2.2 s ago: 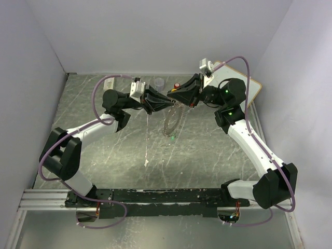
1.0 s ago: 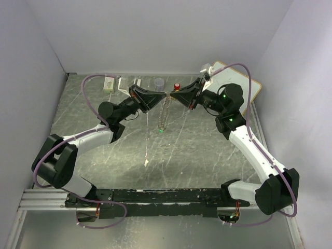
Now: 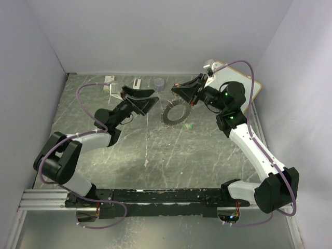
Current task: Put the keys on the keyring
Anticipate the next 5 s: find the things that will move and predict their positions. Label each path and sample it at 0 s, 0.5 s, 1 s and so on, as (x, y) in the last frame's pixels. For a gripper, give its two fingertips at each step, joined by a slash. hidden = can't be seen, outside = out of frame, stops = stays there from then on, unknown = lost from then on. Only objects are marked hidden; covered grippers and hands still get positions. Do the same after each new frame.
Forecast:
metal disc with keyrings: (176, 113) (174, 115) (172, 118) (170, 117) (171, 118) (171, 118) (169, 115) (168, 114) (167, 115) (169, 116) (171, 117)
key with green tag: (188, 126) hidden hidden hidden (175, 136) (171, 133) (167, 128) (166, 126) (165, 125) (166, 129) (169, 132)
robot's left gripper: (154, 91)/(158, 98) (155, 80)/(163, 92) (162, 89)/(166, 104) (164, 90)/(166, 106) (167, 95)/(168, 107) (175, 99)/(174, 107) (176, 100)/(175, 110) (174, 100)/(173, 112) (174, 102)/(173, 112) (173, 103)/(173, 110) (172, 104)/(172, 107)
robot's right gripper: (172, 88)/(173, 87) (171, 90)/(171, 89) (170, 93)/(170, 92) (169, 95)/(169, 93) stops

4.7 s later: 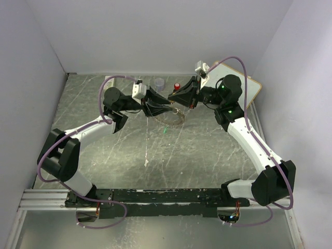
metal disc with keyrings: (170, 116) (172, 117) (172, 118) (169, 109) (166, 112) (170, 113) (173, 111) (175, 108) (174, 106) stops
key with green tag: (165, 130) (173, 133) (171, 133) (174, 121) hidden hidden hidden (168, 125) (162, 117) hidden (173, 126)
robot's left gripper: (172, 103)/(172, 109) (172, 104)/(172, 107) (172, 104)/(172, 104) (167, 96)/(167, 96) (163, 95)/(163, 95) (156, 91)/(159, 95) (157, 86)/(162, 94) (168, 89)/(174, 98) (166, 89)/(174, 99) (157, 81)/(170, 97) (160, 84)/(173, 99)
robot's right gripper: (168, 97)/(168, 96) (169, 96)/(169, 95) (169, 96)/(169, 95) (171, 94)/(171, 93) (171, 95)/(171, 94) (172, 92)/(172, 91) (172, 89)/(173, 88) (173, 86)/(174, 85) stops

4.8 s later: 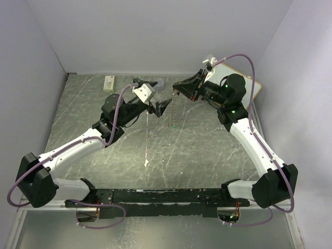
key with green tag: (173, 126) hidden hidden hidden hidden hidden (162, 125) (165, 125) (166, 123) (182, 119) (178, 120)
robot's left gripper: (158, 83)/(171, 98) (162, 84)/(174, 100) (165, 82)/(177, 98) (171, 88)/(174, 93) (170, 93)/(170, 93) (167, 92)/(167, 92) (165, 95)/(165, 95) (164, 94)/(164, 94) (165, 96)/(165, 96) (155, 95)/(160, 99) (153, 90)/(161, 97)

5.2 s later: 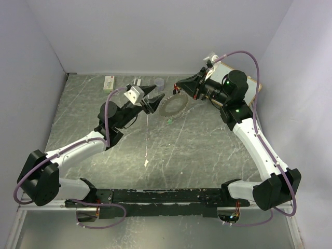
metal disc with keyrings: (174, 105) (174, 103) (179, 103) (176, 103) (175, 105) (177, 102) (167, 106) (169, 106) (169, 104) (167, 106) (171, 105)
key with green tag: (170, 122) (164, 121) (177, 119) hidden hidden (178, 116) (158, 124) (172, 120) hidden hidden (163, 120)
robot's left gripper: (157, 86)/(165, 94) (165, 88)/(172, 97) (169, 87)/(176, 97) (171, 88)/(179, 98) (174, 90)/(176, 92) (174, 92)/(174, 92) (165, 92)/(165, 92) (164, 91)/(164, 91) (165, 91)/(165, 91) (165, 91)/(165, 91) (170, 90)/(170, 90)

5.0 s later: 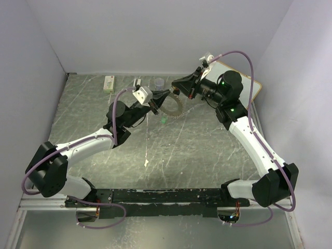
metal disc with keyrings: (171, 105) (171, 105) (172, 105) (172, 106) (170, 107) (172, 105) (173, 106) (173, 106) (177, 101) (185, 98) (190, 98)
key with green tag: (163, 120) (165, 120) (167, 120) (166, 118) (167, 119) hidden (170, 117) (169, 121) (172, 118) (181, 115) hidden
robot's left gripper: (169, 90)/(169, 90) (170, 90)/(170, 90) (170, 90)/(170, 90) (171, 89)/(171, 89) (171, 90)/(171, 90) (171, 89)/(171, 89) (171, 89)/(171, 89) (153, 79)/(168, 93) (130, 93)/(148, 101) (137, 98)/(153, 104) (135, 98)/(152, 103)
robot's right gripper: (173, 82)/(173, 81) (173, 82)/(173, 81) (173, 82)/(173, 81) (173, 82)/(173, 81) (173, 82)/(173, 81) (173, 82)/(173, 82) (173, 82)/(173, 82) (173, 83)/(173, 83) (180, 77)/(181, 76) (186, 77)/(187, 76) (191, 73)/(192, 73)

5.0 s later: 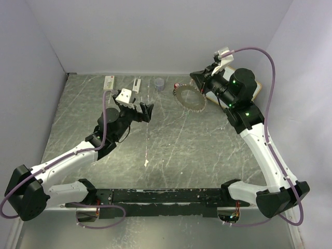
metal disc with keyrings: (190, 98) (189, 96) (190, 97) (184, 99) (176, 106) (168, 112) (164, 117) (170, 120) (180, 120) (182, 110) (183, 99)
key with green tag: hidden (184, 108) (185, 111) (181, 110) (177, 117) (168, 123) (152, 123) (159, 120) (173, 134) (174, 123) (175, 112)
robot's left gripper: (135, 98)/(152, 103) (133, 99)/(150, 104) (133, 100)/(149, 104) (132, 99)/(149, 102) (130, 99)/(147, 103) stops
robot's right gripper: (191, 73)/(192, 73) (192, 75)/(193, 74) (192, 74)/(194, 74) (188, 76)/(189, 75) (182, 86)/(183, 85) (159, 92)/(160, 91) (175, 110)/(176, 110) (178, 107)/(179, 107) (179, 105)/(180, 105) (183, 92)/(184, 91) (187, 71)/(189, 70)

